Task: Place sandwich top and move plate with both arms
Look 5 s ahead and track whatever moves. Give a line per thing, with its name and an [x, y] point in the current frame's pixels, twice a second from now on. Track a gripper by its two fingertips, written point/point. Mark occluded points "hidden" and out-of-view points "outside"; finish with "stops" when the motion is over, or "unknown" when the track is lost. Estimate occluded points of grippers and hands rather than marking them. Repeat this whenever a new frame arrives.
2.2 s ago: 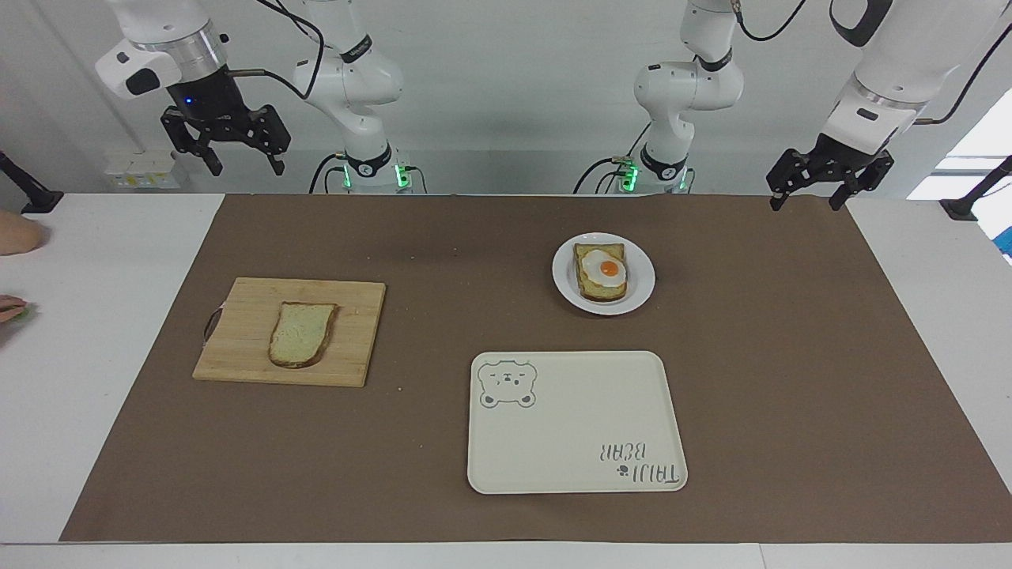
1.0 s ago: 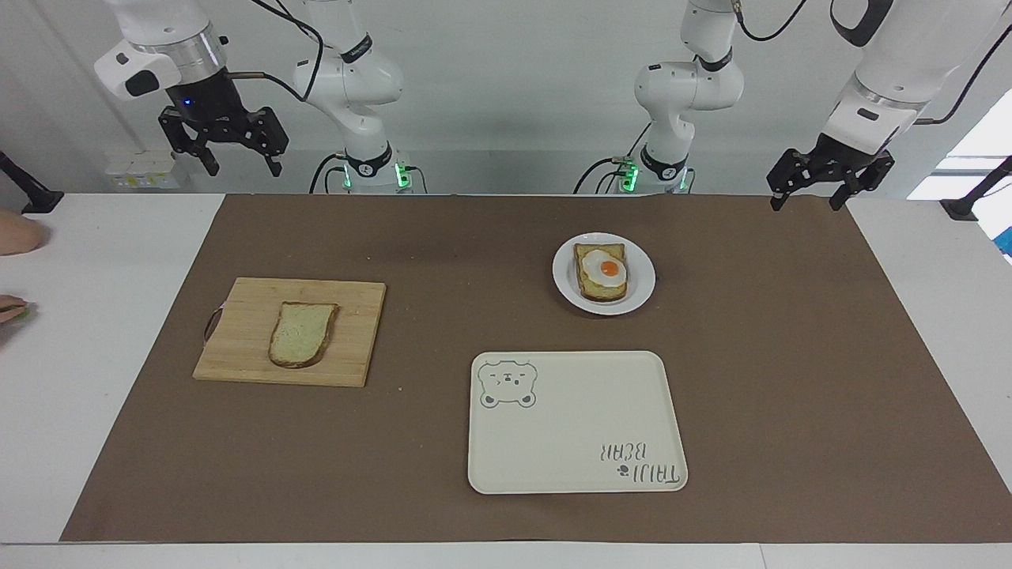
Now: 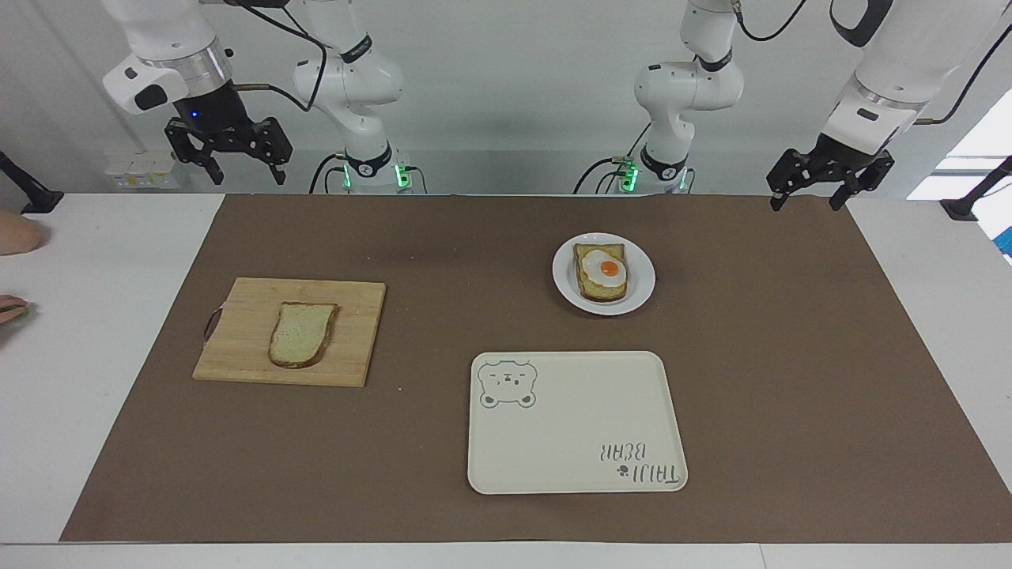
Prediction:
robot's right gripper: [221, 180]/[279, 180] [224, 188]/[281, 188] [237, 228]/[292, 228] [247, 277]/[298, 277] [246, 305]/[295, 306] [249, 316]/[296, 317] [249, 321]/[296, 322] [249, 331]/[293, 328] [249, 339]/[291, 336] [256, 340]/[297, 337] [271, 342]/[303, 340]

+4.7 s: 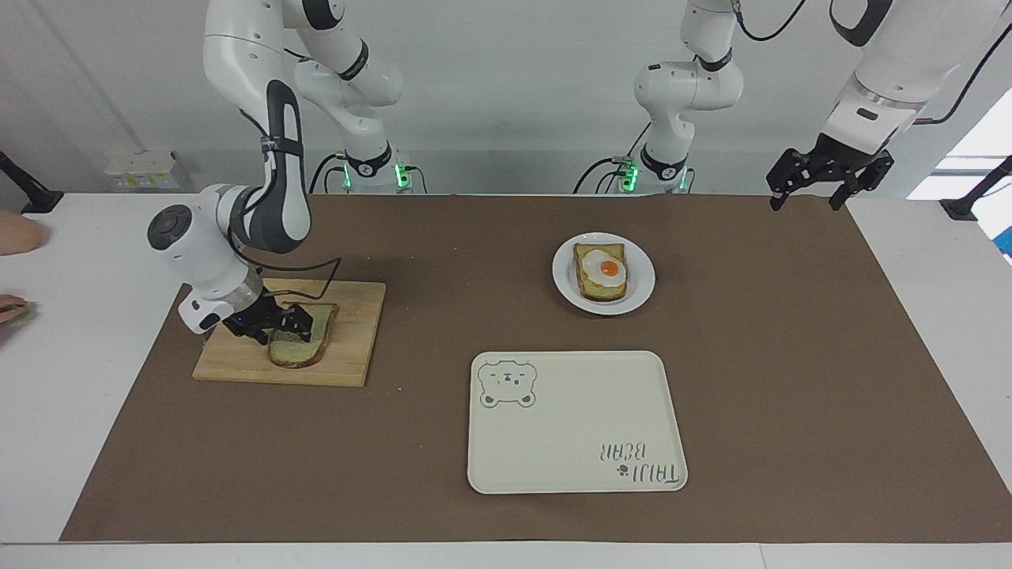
plain bread slice: [302, 333] [302, 335] [303, 334] [305, 333] [310, 320] [350, 297] [433, 280] [505, 263] [566, 249] [600, 252] [611, 257]
robot's right gripper: [266, 341]/[306, 339] [273, 343]/[297, 341] [279, 342]/[283, 342] [279, 342]/[282, 342] [281, 326]/[284, 326] [320, 300]/[323, 299] [402, 287]/[405, 286] [480, 265]/[483, 264] [547, 247]/[550, 246] [576, 250]/[579, 249] [591, 259]/[593, 258]

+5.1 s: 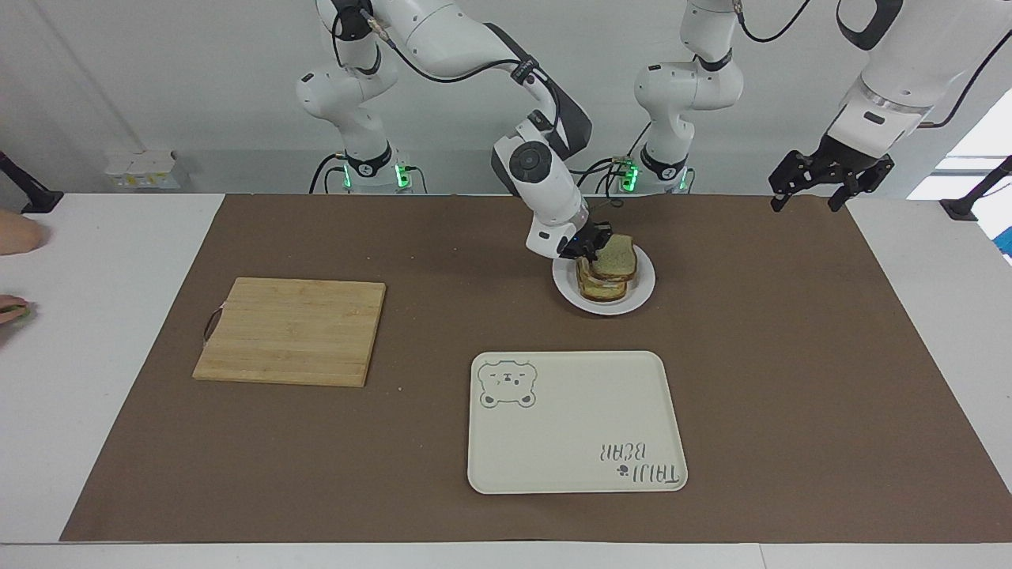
plain bread slice: [612, 258] [607, 266] [602, 267] [602, 267] [602, 267] [602, 267] [602, 267] [602, 261] [599, 257] [608, 261] [621, 284]
white round plate: [602, 273] [602, 273] [602, 273] [602, 273] [602, 273] [602, 273] [602, 273] [602, 271] [599, 269] [608, 273] [623, 296]
bread slice with fried egg: [601, 272] [601, 272] [601, 272] [601, 272] [601, 272] [601, 272] [601, 272] [601, 268] [598, 266] [606, 270] [620, 293]
robot's left gripper: [778, 208]/[830, 207] [741, 218]/[788, 227] [708, 235]/[745, 251] [677, 253]/[704, 271] [661, 260]/[680, 276] [649, 264]/[664, 275] [637, 269]/[648, 277] [633, 272]/[636, 274] [634, 270]/[636, 271] [639, 269]/[641, 270] [658, 292]/[660, 293]
robot's right gripper: [591, 260]/[594, 259] [583, 269]/[588, 267] [567, 274]/[603, 261] [507, 280]/[550, 265] [443, 299]/[491, 288] [397, 278]/[451, 270] [338, 241]/[394, 238] [281, 213]/[337, 216] [247, 184]/[304, 190] [246, 180]/[304, 182] [247, 179]/[304, 181]

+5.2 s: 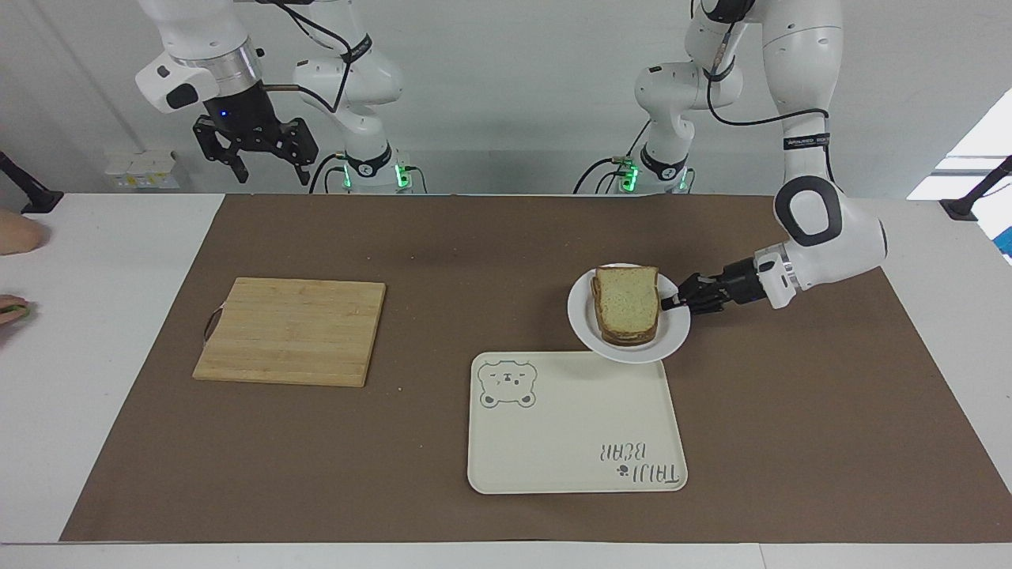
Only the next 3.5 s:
plain bread slice: [626, 300] [615, 343] [596, 382] [582, 400] stops
white round plate: [629, 313] [618, 356] [600, 394] [586, 411] stops
bread slice with fried egg: [626, 310] [615, 351] [596, 389] [582, 406] stops
robot's left gripper: [664, 308]/[666, 309] [656, 342]/[658, 343] [638, 385]/[640, 385] [621, 395]/[623, 395] [624, 394]/[640, 397] [650, 367]/[679, 374] [692, 329]/[736, 333] [753, 265]/[806, 265]

